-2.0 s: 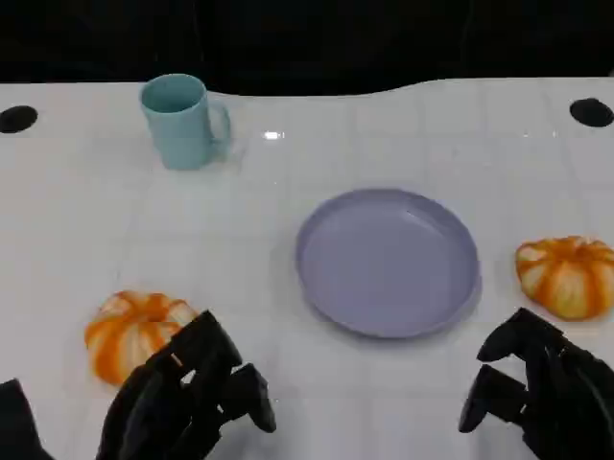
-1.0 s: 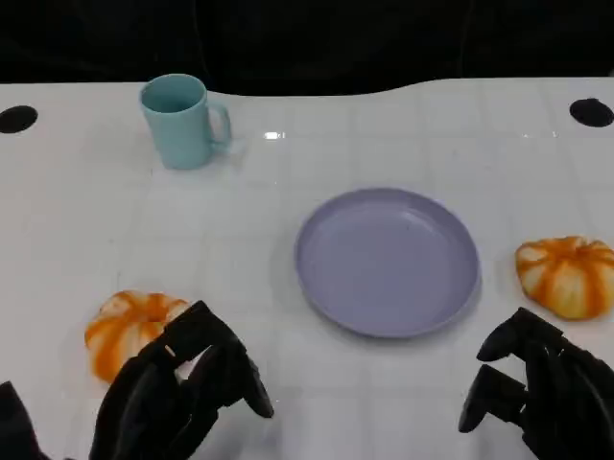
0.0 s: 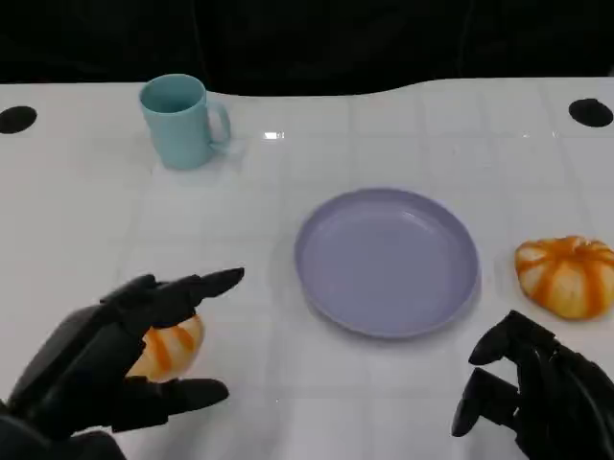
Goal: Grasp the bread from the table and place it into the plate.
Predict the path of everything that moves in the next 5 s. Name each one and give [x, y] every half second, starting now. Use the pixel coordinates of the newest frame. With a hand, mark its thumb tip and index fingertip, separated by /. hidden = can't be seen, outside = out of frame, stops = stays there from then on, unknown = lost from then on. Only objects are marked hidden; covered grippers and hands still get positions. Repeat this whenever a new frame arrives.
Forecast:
orange-striped bread roll: [144, 338] [144, 338] [144, 338] [144, 338] [149, 332] [161, 311] [174, 290] [194, 267] [247, 234] [281, 220] [343, 211]
hand on the left: [227, 392]/[243, 272] [189, 389]/[219, 273] [156, 386]/[196, 280] [146, 377]/[182, 304] [148, 362]/[181, 309] [163, 339]/[191, 289] [179, 316]/[201, 270] [203, 292]/[219, 248] [261, 264]/[272, 217] [297, 253]/[304, 206] [355, 247]/[367, 201]

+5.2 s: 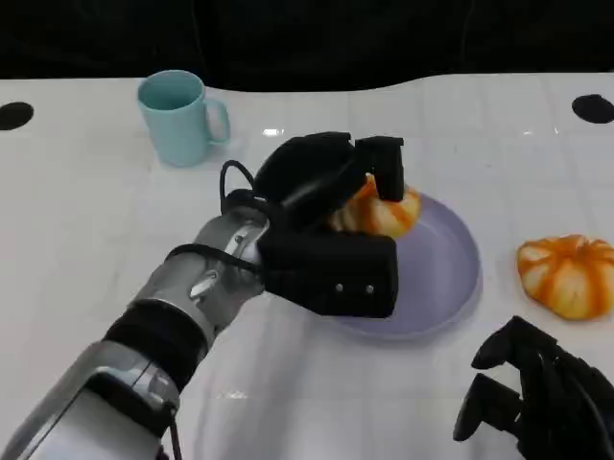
orange-striped bread roll: [367, 207] [367, 225] [367, 232] [367, 232] [372, 245] [380, 268] [384, 277] stops
hand on the left: [378, 244]/[392, 199] [377, 259]/[393, 216] [377, 264]/[393, 223] [377, 264]/[393, 223] [375, 267]/[400, 207] [372, 271]/[411, 181] [361, 276]/[400, 177] [345, 283]/[374, 189] [327, 305]/[341, 220] [307, 348]/[299, 282] [288, 392]/[258, 344]

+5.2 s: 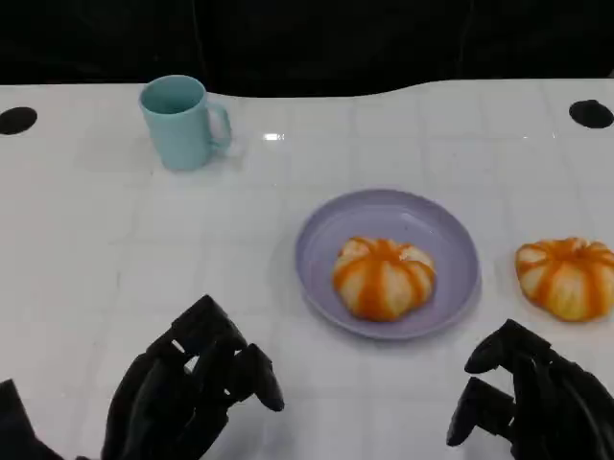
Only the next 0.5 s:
hand on the left: [280, 409]/[241, 369] [274, 422]/[230, 382]

